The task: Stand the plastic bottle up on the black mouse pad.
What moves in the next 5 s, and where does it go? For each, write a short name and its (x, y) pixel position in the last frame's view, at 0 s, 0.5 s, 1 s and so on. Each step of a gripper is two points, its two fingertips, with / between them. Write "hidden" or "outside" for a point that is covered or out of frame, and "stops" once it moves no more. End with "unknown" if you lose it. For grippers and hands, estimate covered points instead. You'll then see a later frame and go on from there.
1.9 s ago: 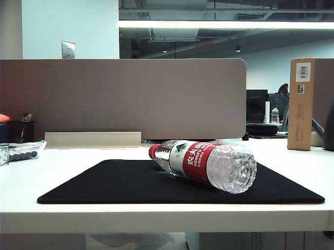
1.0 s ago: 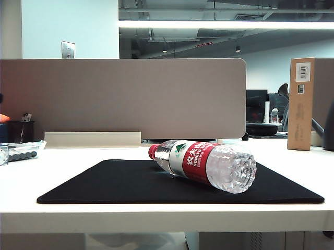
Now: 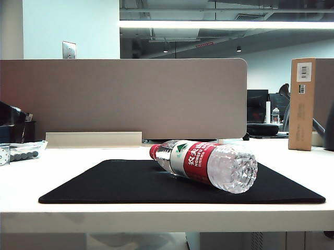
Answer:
clear plastic water bottle with red cap and label: (204, 165) (204, 165) (204, 165) (204, 165) (208, 158) (168, 81) (171, 90) (184, 99) (186, 109) (180, 114) (180, 115)
right black robot gripper: outside (213, 16)/(230, 38) (168, 132)/(199, 138) (163, 159)/(193, 156) (171, 152)/(190, 147) (151, 58)/(172, 59) (163, 63)/(182, 64) (177, 74)/(196, 76) (178, 86)/(196, 87) (168, 92)/(194, 93) (164, 75)/(196, 76)

